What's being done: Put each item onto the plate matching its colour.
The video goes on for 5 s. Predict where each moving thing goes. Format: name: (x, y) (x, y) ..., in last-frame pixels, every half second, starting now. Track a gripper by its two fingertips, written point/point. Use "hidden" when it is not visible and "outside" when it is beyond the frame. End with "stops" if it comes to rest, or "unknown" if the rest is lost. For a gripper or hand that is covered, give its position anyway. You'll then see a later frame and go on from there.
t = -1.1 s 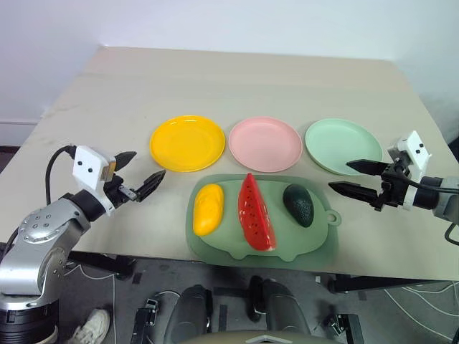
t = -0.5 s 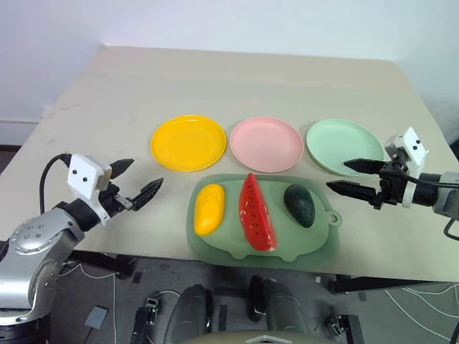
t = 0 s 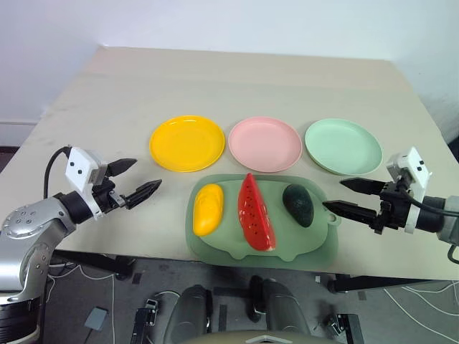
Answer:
dark green avocado: (298, 205) (298, 205) (314, 188) (332, 168) (351, 147) (351, 150) hidden (351, 150) (351, 150) hidden hidden
red watermelon slice: (256, 214) (256, 214) (255, 214) (254, 215) (252, 215) (252, 215) (254, 215) (256, 215) (262, 201) (266, 164) (268, 134)
left gripper: (137, 160)/(162, 180) (143, 158)/(168, 178) (146, 157)/(171, 177) (148, 155)/(173, 175) (150, 153)/(176, 173) (149, 153)/(174, 174) (154, 153)/(178, 173) (155, 152)/(179, 172) (154, 153)/(178, 173) (153, 151)/(177, 171) (151, 150)/(176, 171)
right gripper: (339, 182)/(322, 203) (318, 180)/(298, 198) (322, 172)/(304, 188) (332, 154)/(320, 169) (343, 137)/(335, 150) (333, 122)/(313, 138) (279, 162)/(262, 180) (263, 186)/(245, 202) (266, 178)/(248, 196) (263, 143)/(253, 162) (260, 115)/(257, 135)

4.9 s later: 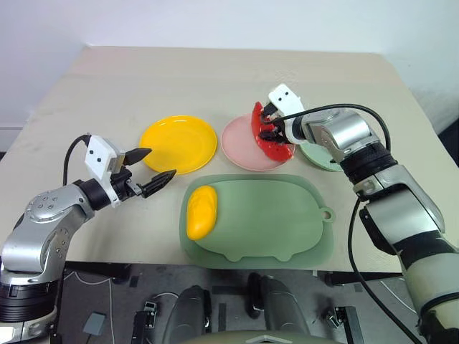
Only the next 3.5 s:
yellow mango: (202, 212) (201, 212) (200, 212) (200, 211) (199, 208) (189, 184) (174, 149) (170, 135)
left gripper: (152, 149)/(176, 170) (166, 160)/(188, 182) (184, 173)/(204, 197) (190, 188)/(210, 212) (195, 192)/(214, 213) (188, 172)/(204, 189) (176, 140)/(189, 151) (171, 131)/(184, 140)
right gripper: (261, 115)/(257, 135) (271, 102)/(260, 123) (286, 86)/(264, 108) (287, 82)/(261, 103) (283, 83)/(257, 104) (279, 108)/(258, 133) (273, 146)/(259, 174) (271, 161)/(259, 191)

